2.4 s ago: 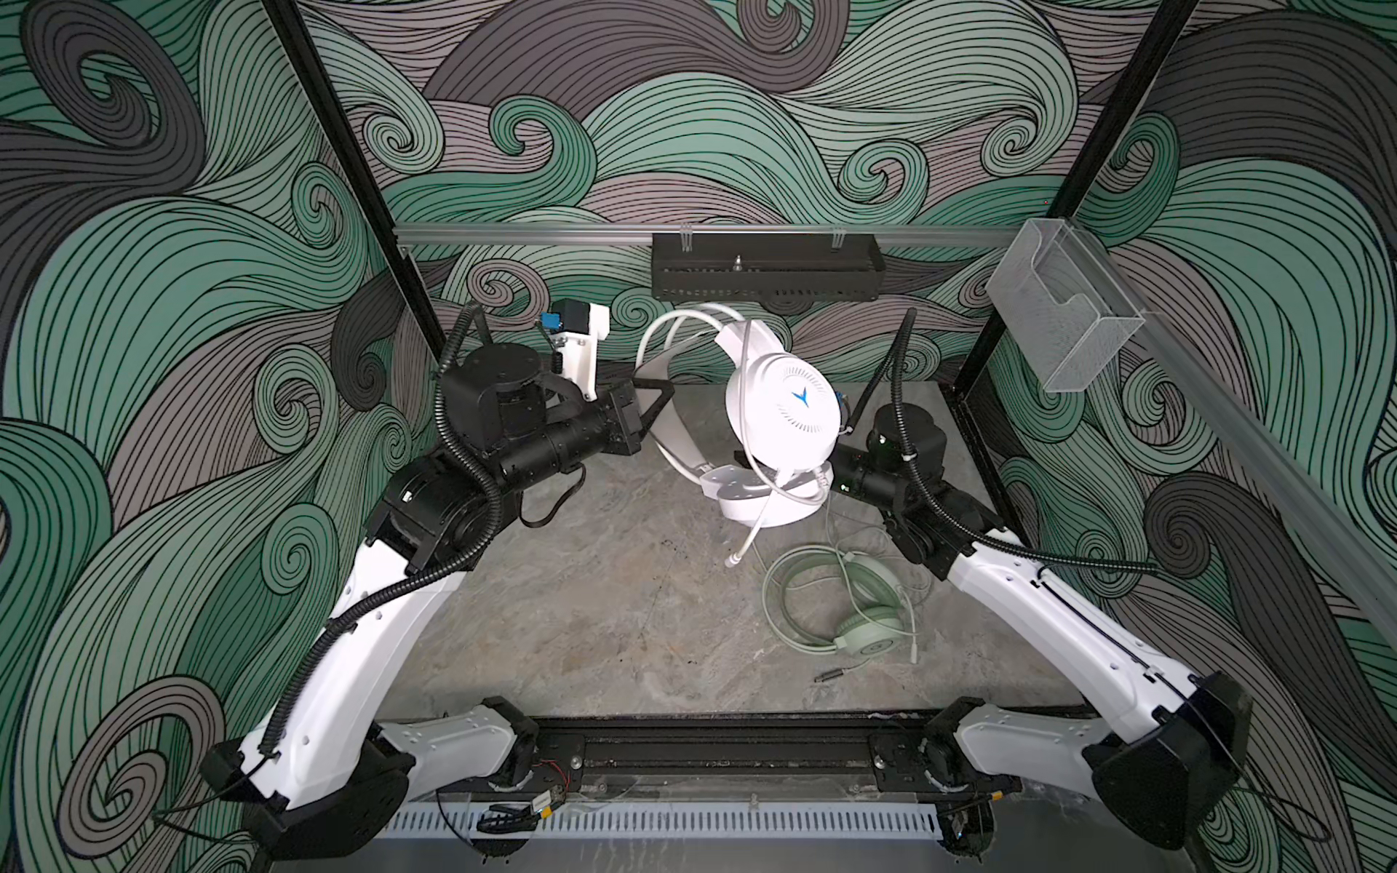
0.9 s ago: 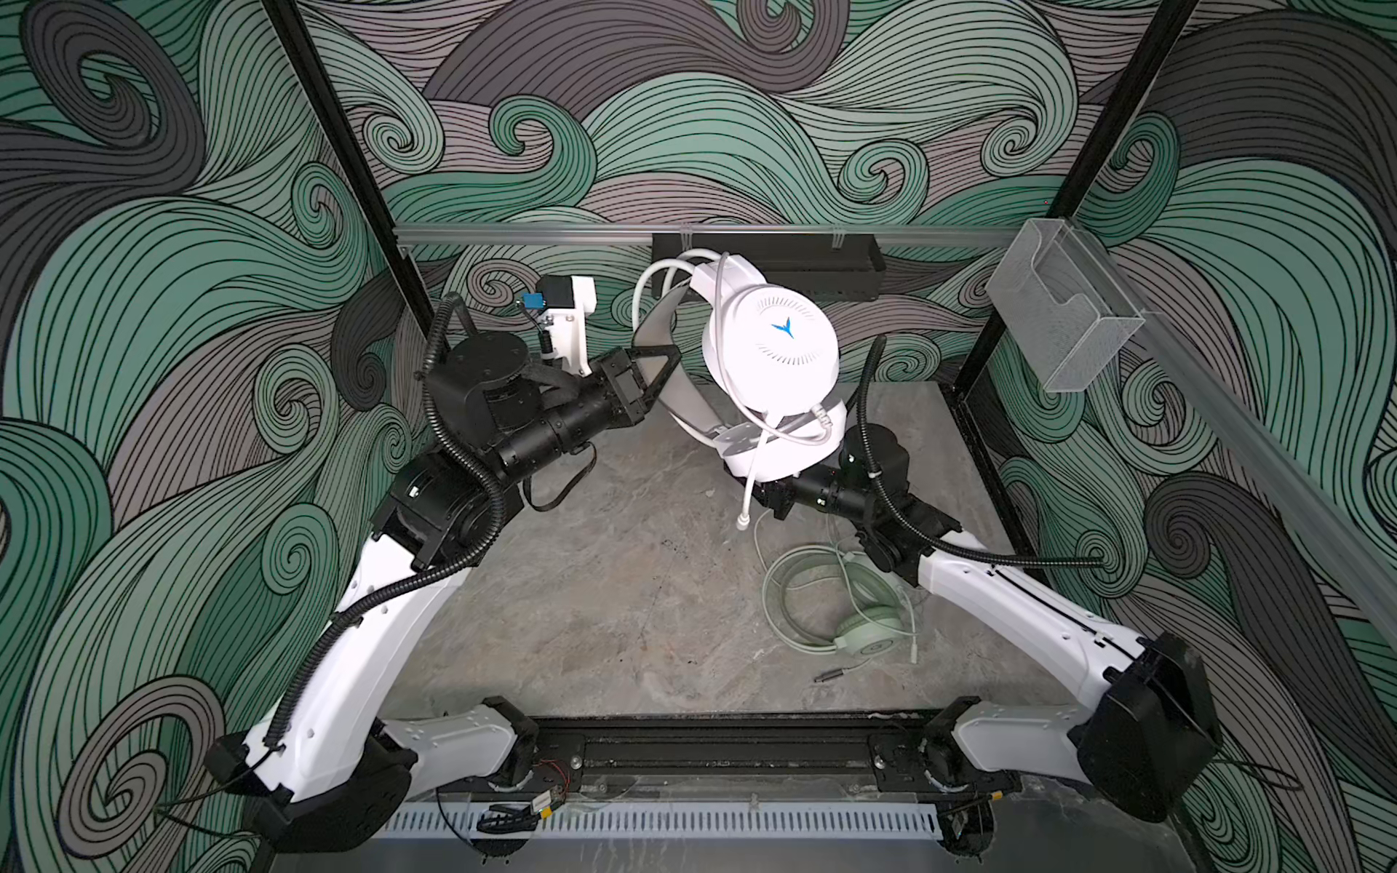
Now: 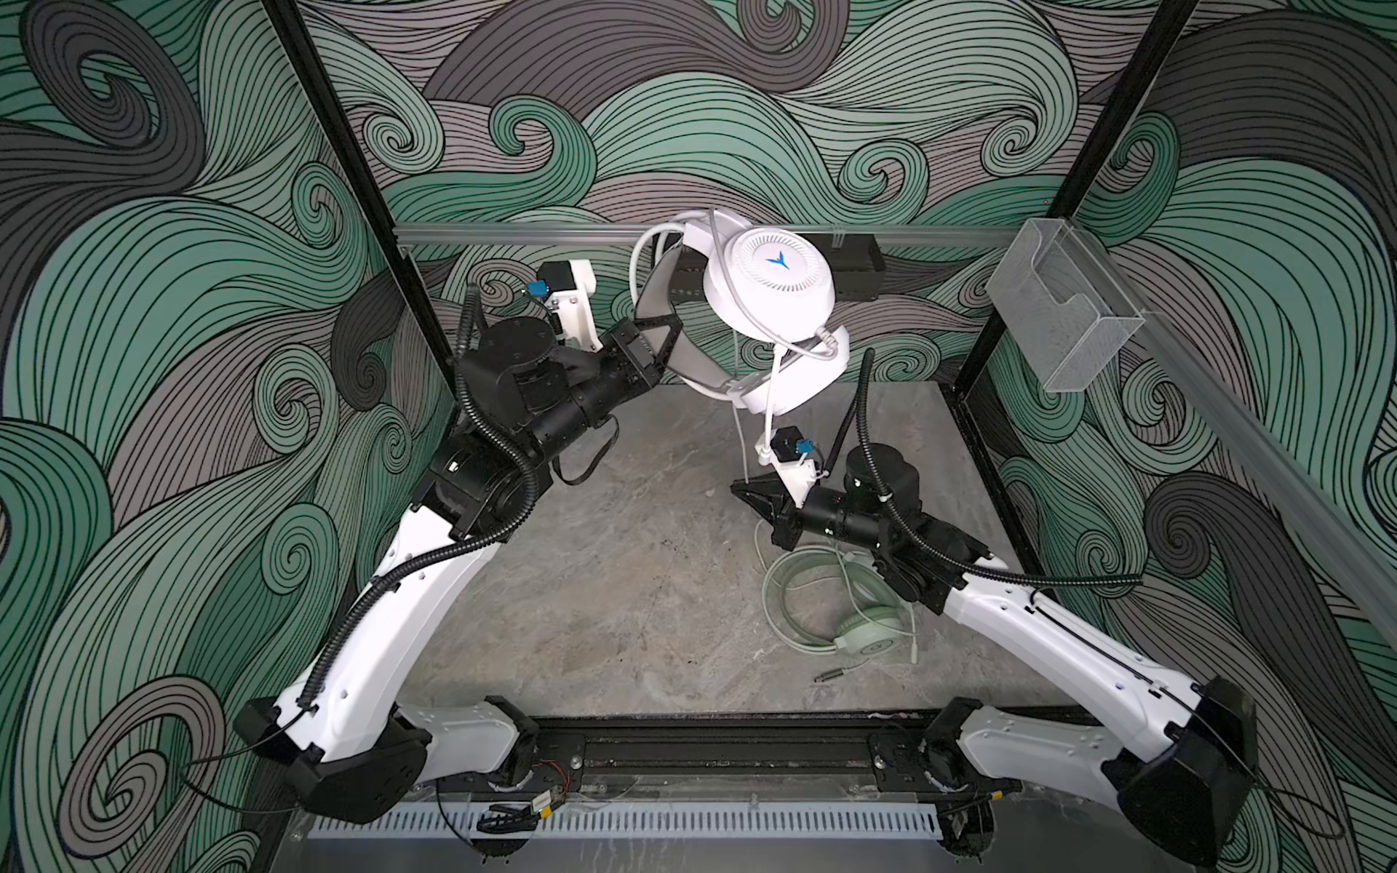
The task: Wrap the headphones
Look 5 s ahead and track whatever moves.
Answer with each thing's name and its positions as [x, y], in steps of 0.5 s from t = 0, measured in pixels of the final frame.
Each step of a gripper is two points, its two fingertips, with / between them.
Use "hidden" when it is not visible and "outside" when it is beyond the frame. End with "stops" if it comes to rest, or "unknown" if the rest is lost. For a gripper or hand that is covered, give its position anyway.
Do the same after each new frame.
white headphones with cable: [742, 312] [739, 308] [726, 316] [723, 353] [720, 423] [730, 466] [731, 483] [717, 495] [717, 516] [726, 528] [733, 532]
robot's left gripper: [677, 324]/[679, 322] [665, 325]/[668, 323] [654, 347]/[656, 346] [652, 374]/[655, 373] [647, 411]/[649, 411] [664, 436]/[666, 436] [676, 444]/[678, 444] [655, 443]/[657, 444] [660, 455]/[662, 457] [669, 460]/[671, 462] [676, 472]/[678, 473]
robot's right gripper: [734, 487]/[734, 485] [748, 504]/[749, 502] [750, 523]/[751, 521] [739, 524]/[740, 523] [734, 507]/[735, 505] [726, 500]/[727, 499] [722, 502]/[723, 500] [742, 488]/[743, 486] [762, 472]/[762, 471] [783, 460]/[784, 459] [797, 449]/[802, 441]

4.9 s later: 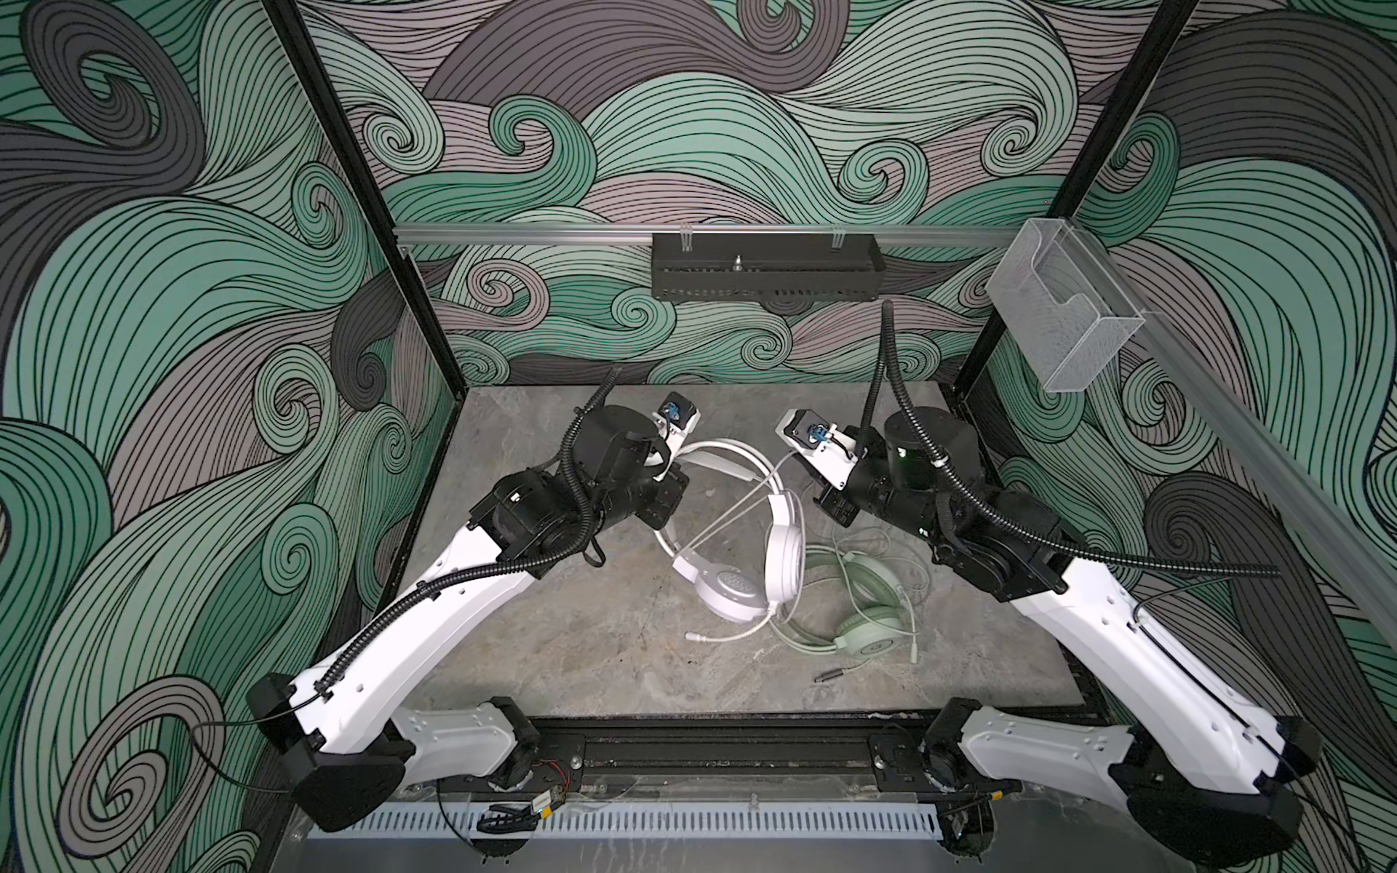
white headphones with cable: [733, 533] [729, 530] [733, 502] [742, 493] [750, 490] [745, 488] [740, 495] [752, 465] [764, 434] [771, 365] [765, 290]
robot's left gripper: [676, 468]/[679, 470] [671, 461]/[673, 463] [663, 427]/[666, 429] [667, 424]/[670, 425] [674, 421]/[676, 422] [666, 418]/[669, 420] [660, 429]/[663, 430] [664, 430]/[667, 431] [674, 379]/[677, 380] [673, 293]/[676, 293] [657, 244]/[660, 244]
robot's right gripper: [794, 453]/[798, 447] [793, 452]/[801, 442] [803, 463]/[831, 436] [773, 478]/[796, 450] [767, 460]/[767, 459] [792, 439]/[793, 438] [817, 420]/[817, 420] [817, 418]/[818, 418] [780, 384]/[789, 378] [750, 352]/[761, 345] [734, 369]/[743, 363]

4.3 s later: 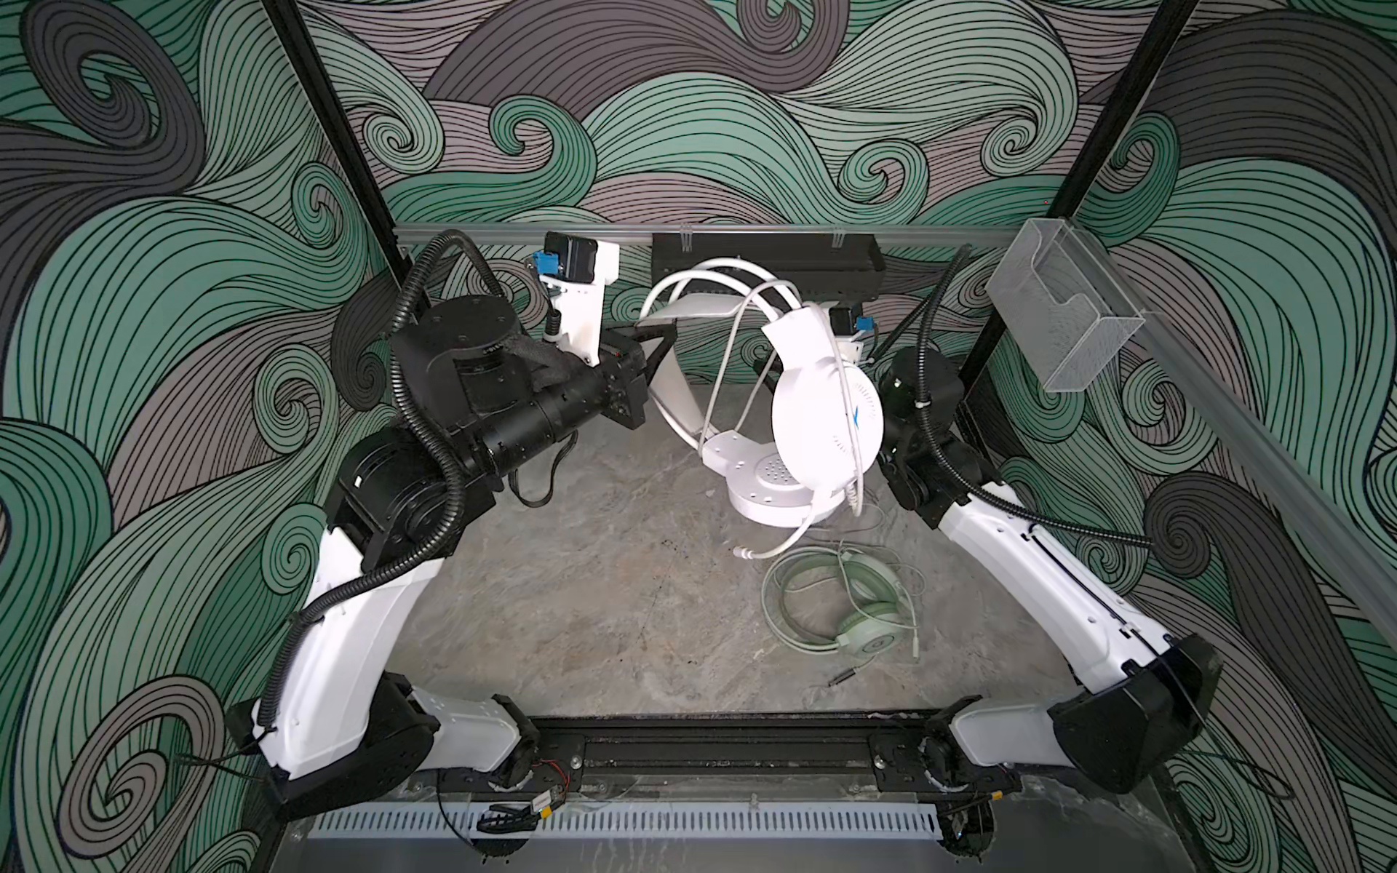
white headphones with cable: [773, 395] [767, 320] [748, 256] [705, 210] [654, 185] [634, 194] [637, 226] [640, 258] [646, 273] [676, 363] [690, 453]
robot's left gripper: [673, 331]/[676, 332] [665, 258]/[668, 259] [635, 230]/[638, 230] [596, 206]/[599, 205] [555, 197]/[558, 196] [553, 248]/[555, 246] [571, 298]/[573, 296] [580, 303]/[581, 301] [573, 300]/[575, 298] [601, 353]/[604, 352] [623, 414]/[625, 415]
robot's right gripper: [757, 363]/[768, 356] [741, 354]/[750, 349] [726, 408]/[736, 400] [728, 430]/[732, 426] [731, 442]/[732, 441] [726, 488]/[727, 487] [691, 535]/[692, 534] [688, 549]/[689, 547] [681, 556]/[681, 555] [678, 523]/[678, 521] [709, 468]/[710, 467]

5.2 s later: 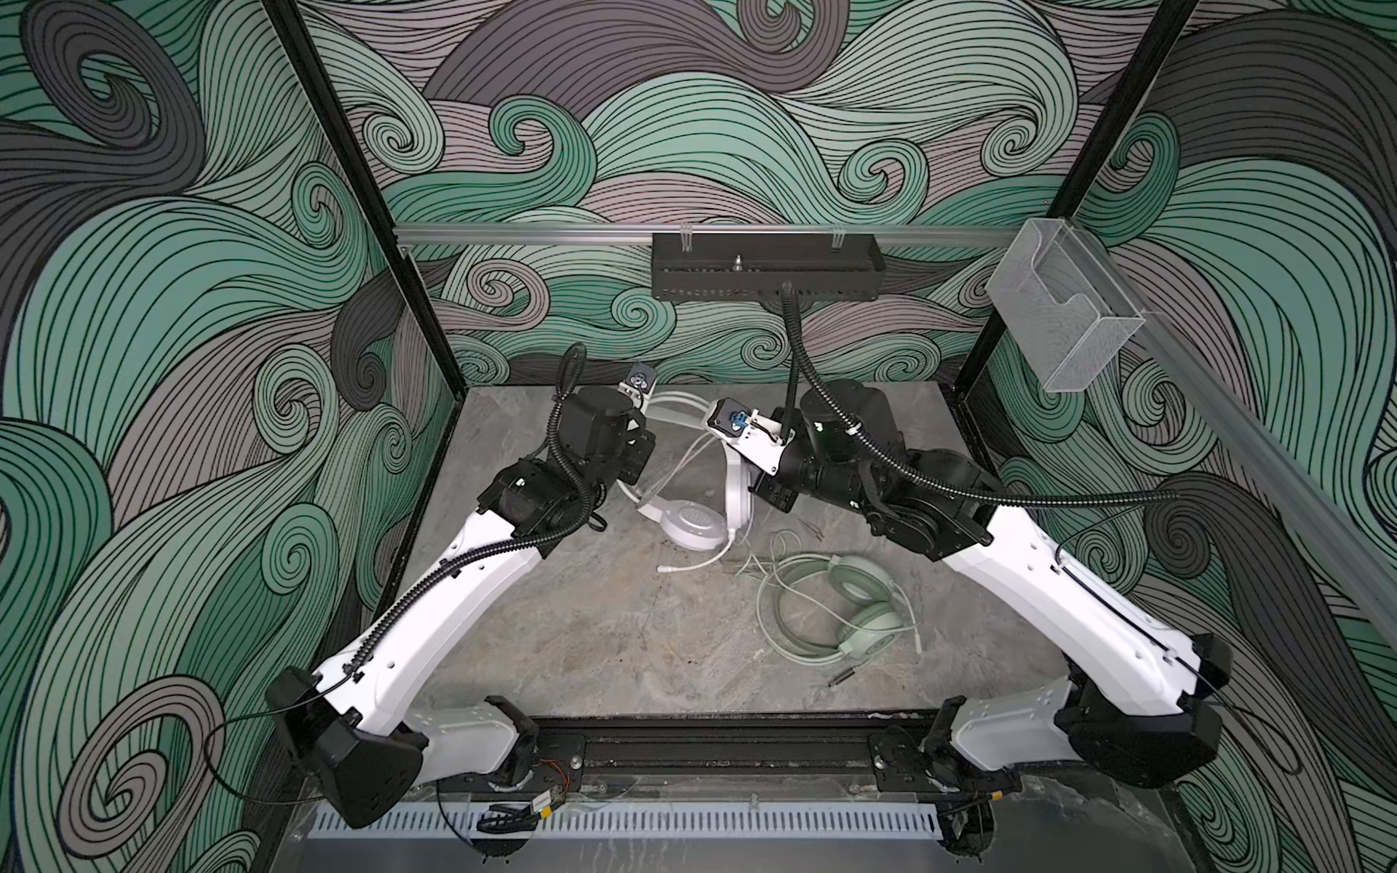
white headphones with cable: [688, 476] [698, 502] [720, 509] [735, 454] [747, 370] [754, 291] [733, 229] [713, 191] [703, 198] [708, 207] [716, 222]
robot's left gripper: [626, 420]/[629, 421] [637, 441]/[639, 442] [656, 442]/[658, 444] [652, 393]/[654, 394] [668, 329]/[670, 329] [657, 245]/[660, 245] [628, 207]/[631, 206] [604, 197]/[607, 195] [617, 231]/[619, 229] [629, 245]/[631, 243] [630, 247]/[632, 245]
robot's right gripper: [731, 444]/[732, 443] [774, 427]/[775, 426] [783, 419]/[786, 416] [769, 398]/[778, 389] [759, 385]/[765, 378] [752, 385]/[758, 378] [738, 424]/[741, 422] [726, 455]/[727, 454] [722, 470]/[723, 469] [734, 460]/[734, 460] [715, 477]/[716, 476]

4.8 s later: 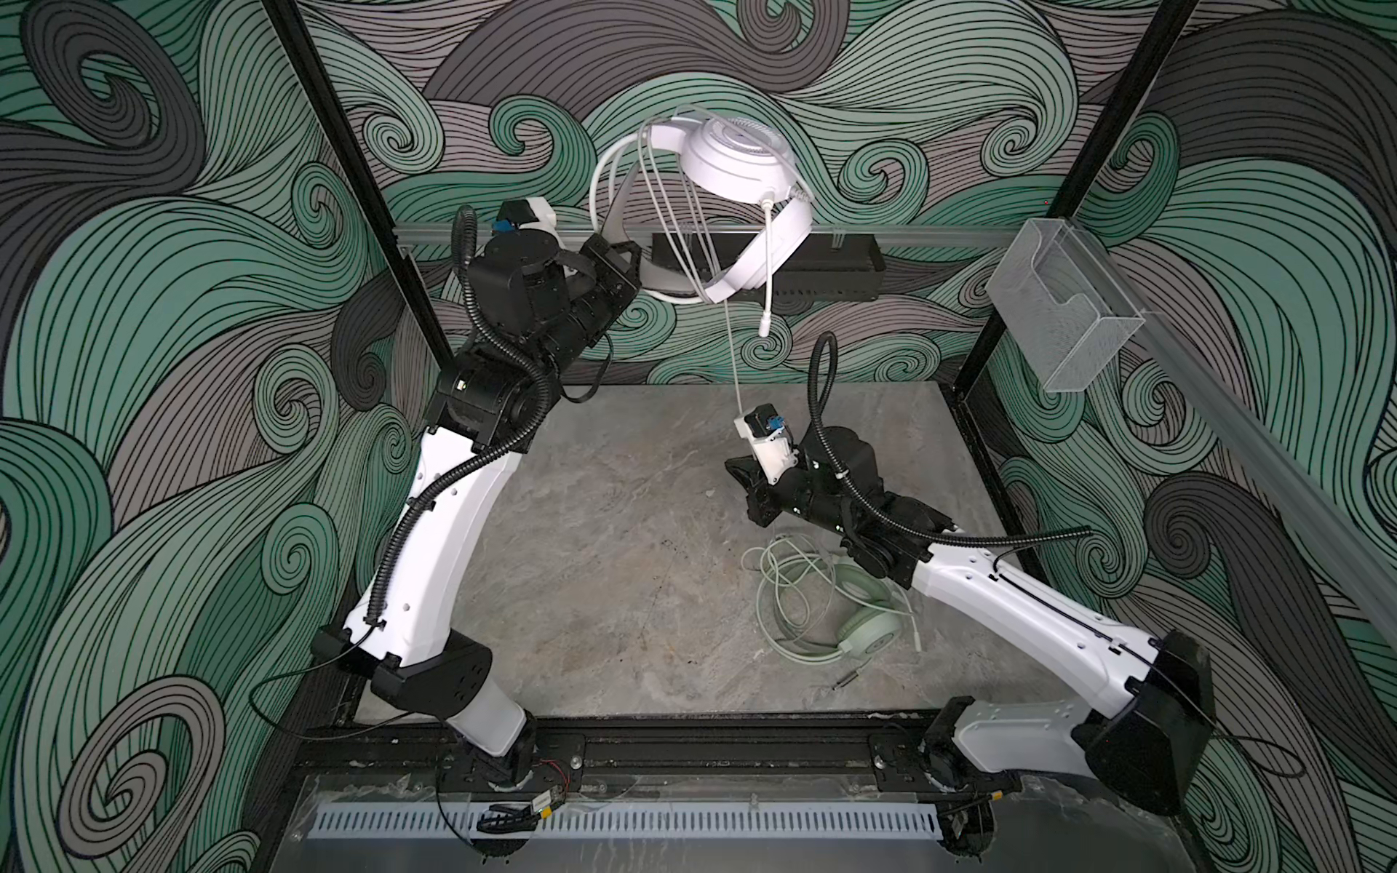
white headphones with cable: [709, 207] [726, 244] [744, 330] [720, 430] [728, 433] [730, 451] [728, 479] [729, 511] [729, 520] [728, 523] [725, 512]
robot's left gripper: [631, 249]/[633, 247] [646, 255]/[648, 254] [659, 320]/[662, 319] [657, 385]/[659, 386] [662, 401]/[665, 401] [674, 412]/[676, 412] [664, 419]/[666, 420] [683, 441]/[685, 442] [678, 447]/[680, 449] stops
robot's right gripper: [727, 466]/[728, 466] [718, 482]/[719, 481] [725, 469]/[726, 468] [750, 450]/[751, 449] [717, 479]/[718, 478] [696, 489]/[697, 487] [724, 477]/[725, 476] [752, 464]/[753, 463] [774, 457]/[774, 456] [800, 438]/[804, 434] [828, 433]/[833, 429]

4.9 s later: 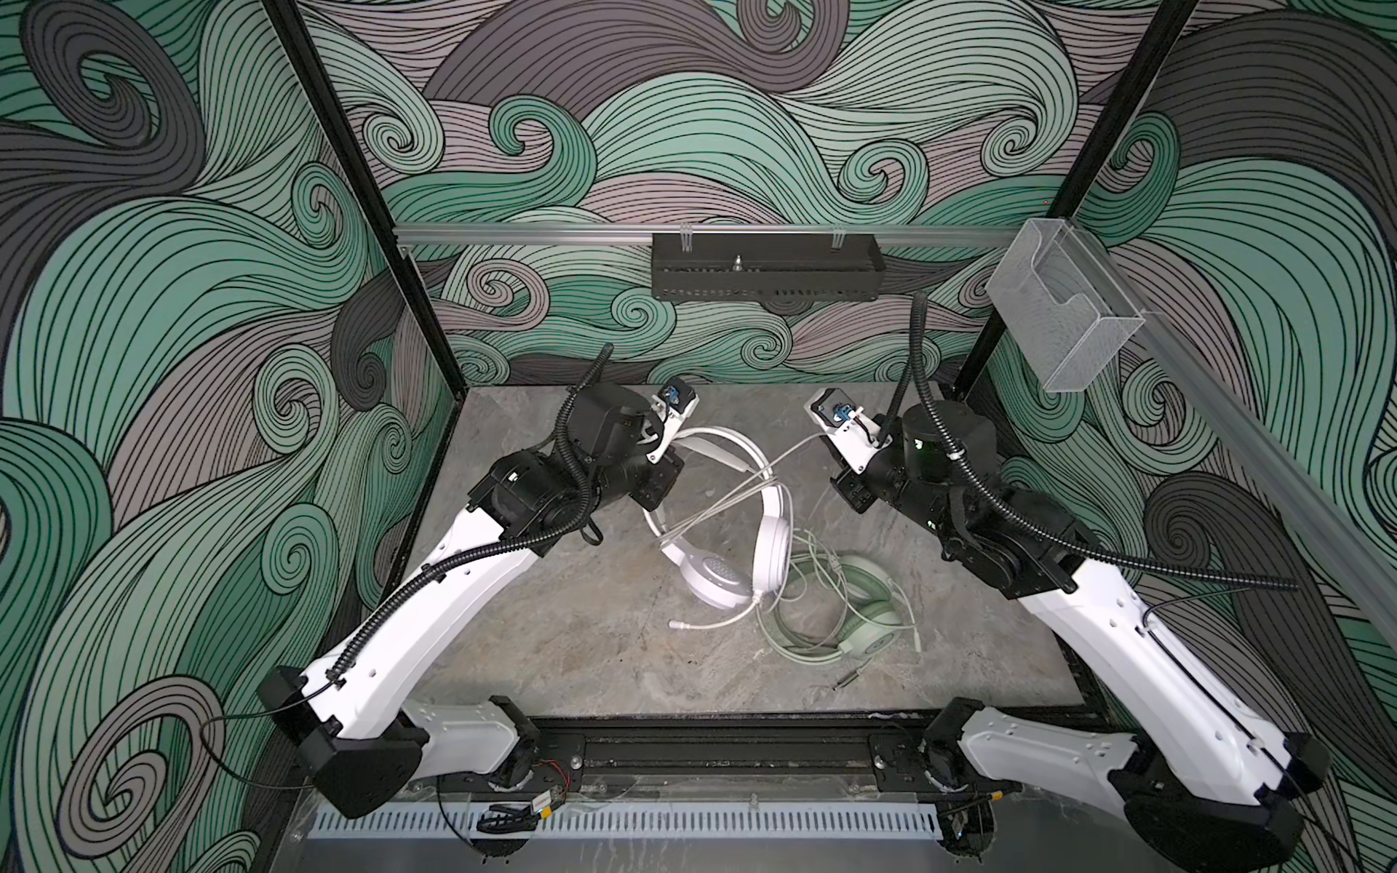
white headphones with cable: [723, 522] [735, 475] [748, 428] [753, 375] [749, 323] [763, 286] stops
robot's left gripper: [670, 450]/[672, 452] [668, 404]/[670, 406] [660, 362]/[662, 363] [646, 315]/[649, 316] [642, 285]/[645, 285] [667, 273]/[669, 273] [688, 269]/[690, 268] stops
robot's right gripper: [823, 436]/[828, 431] [802, 400]/[808, 396] [774, 367]/[783, 357] [766, 395]/[775, 387] [764, 409]/[768, 405] [756, 424]/[758, 421] [748, 427]/[751, 424] [733, 447]/[739, 439] [723, 455]/[734, 442] [711, 463]/[725, 447] [727, 493]/[742, 475]

